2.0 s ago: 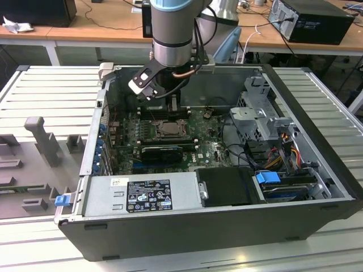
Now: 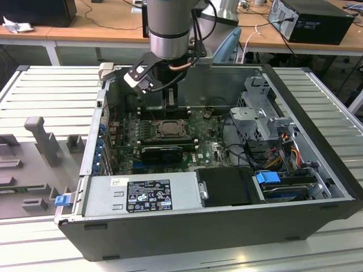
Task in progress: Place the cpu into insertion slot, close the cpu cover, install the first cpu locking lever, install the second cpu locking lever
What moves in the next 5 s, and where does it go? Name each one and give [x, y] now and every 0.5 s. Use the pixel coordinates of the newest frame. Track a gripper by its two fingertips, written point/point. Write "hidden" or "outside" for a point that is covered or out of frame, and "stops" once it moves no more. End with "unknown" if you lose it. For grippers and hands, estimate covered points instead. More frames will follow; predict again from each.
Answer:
gripper: [170, 116]/[170, 116] [170, 110]/[170, 110] [169, 110]/[169, 110] [169, 110]/[169, 110] [168, 110]/[168, 110] stops

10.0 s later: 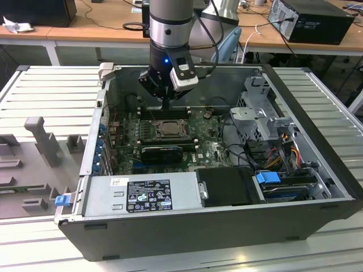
gripper: [166, 111]/[166, 110] [166, 111]/[166, 111] [167, 111]/[167, 111] [167, 111]/[166, 111] [167, 111]/[166, 111] [166, 111]/[166, 111] [164, 111]/[163, 111] [161, 111]/[161, 111] stops

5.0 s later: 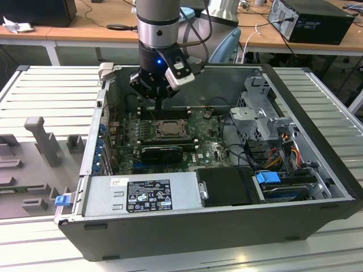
gripper: [158, 110]/[158, 110] [156, 111]/[156, 111] [152, 111]/[152, 111] [144, 112]/[143, 112] [142, 113]/[142, 113] [141, 110]/[141, 110] [141, 109]/[141, 109] [143, 109]/[142, 109] [144, 109]/[144, 109] [147, 109]/[147, 109] [151, 109]/[151, 109]

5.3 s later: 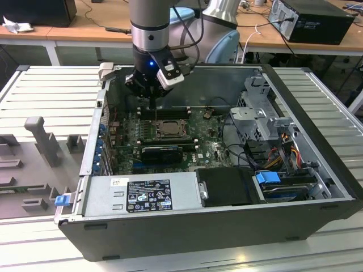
metal CPU locking lever: [156, 110] [163, 113] [168, 115] [168, 115] [168, 115] [168, 115] [168, 115] [168, 115] [168, 116] stops
gripper: [153, 109]/[153, 109] [157, 109]/[157, 109] [161, 109]/[161, 109] [162, 107]/[162, 107] [163, 107]/[163, 107] [165, 110]/[165, 110] [167, 112]/[167, 112] [168, 113]/[168, 113] [171, 114]/[171, 114] [173, 115]/[173, 115] [174, 116]/[174, 116]

